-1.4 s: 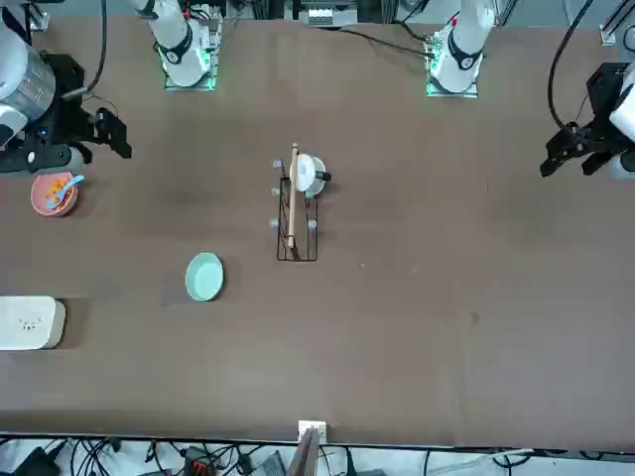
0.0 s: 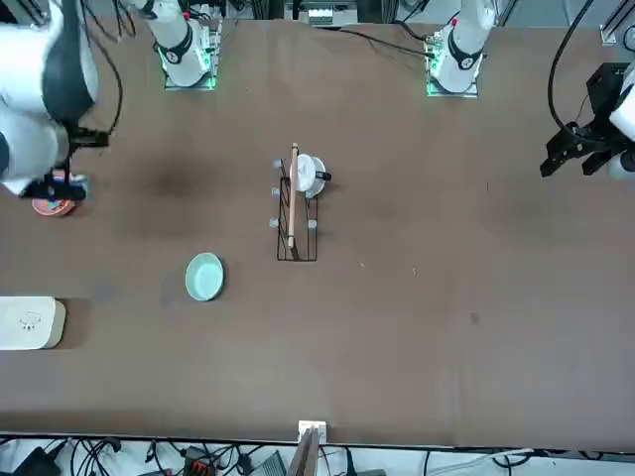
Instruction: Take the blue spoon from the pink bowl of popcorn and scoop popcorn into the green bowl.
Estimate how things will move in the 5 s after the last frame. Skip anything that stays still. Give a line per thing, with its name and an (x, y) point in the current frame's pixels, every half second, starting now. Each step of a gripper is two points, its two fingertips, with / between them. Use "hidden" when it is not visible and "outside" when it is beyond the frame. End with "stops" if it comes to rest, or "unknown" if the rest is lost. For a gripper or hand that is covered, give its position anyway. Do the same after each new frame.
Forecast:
left gripper: (108, 136)/(107, 144) (88, 145)/(86, 153) (67, 153)/(65, 161) (62, 164)/(61, 171) (68, 169)/(68, 175) (68, 167)/(68, 174) (65, 167)/(65, 174) (64, 168)/(65, 175) (68, 169)/(69, 176) stops

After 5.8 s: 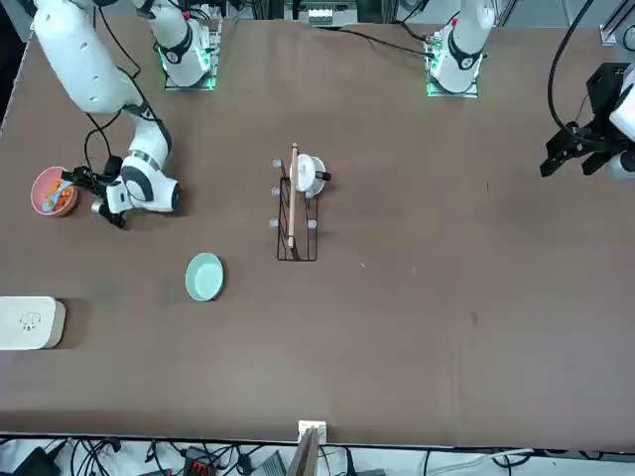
blue spoon: (56, 195) (70, 197) (85, 199) (119, 215) (151, 230) (177, 243) (193, 252) (205, 257) hidden hidden (146, 219)
orange popcorn piece: (48, 201) (62, 203) (76, 205) (110, 222) (142, 239) (168, 255) (185, 265) (197, 269) (216, 282) stops
left gripper: (62, 174)/(65, 180) (78, 177)/(81, 184) (94, 180)/(97, 187) (127, 192)/(130, 199) (159, 203)/(162, 211) (184, 215)/(188, 222) (199, 223)/(203, 230) (208, 226)/(213, 232) (197, 214)/(201, 219) (182, 202)/(186, 207) (149, 195)/(152, 201)

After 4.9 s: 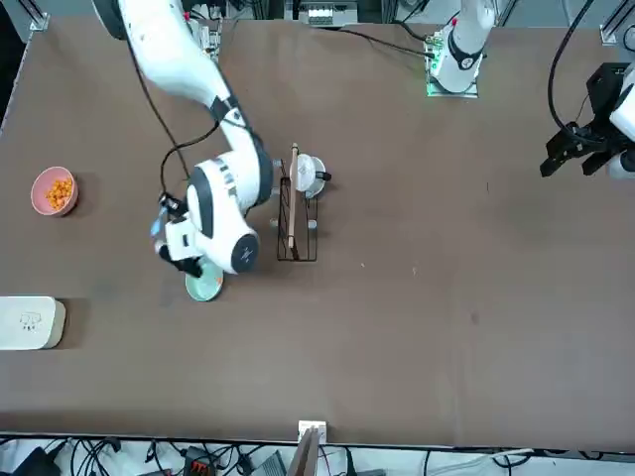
blue spoon: (159, 221) (106, 211) (64, 199) (53, 192) (55, 189) hidden hidden hidden hidden (66, 195) (66, 195)
left gripper: (162, 198)/(166, 204) (109, 186)/(112, 193) (67, 177)/(69, 184) (56, 173)/(59, 179) (59, 171)/(61, 178) (55, 171)/(56, 179) (48, 171)/(49, 180) (56, 189)/(55, 197) (108, 202)/(106, 210) (108, 181)/(105, 188) (101, 167)/(99, 173)

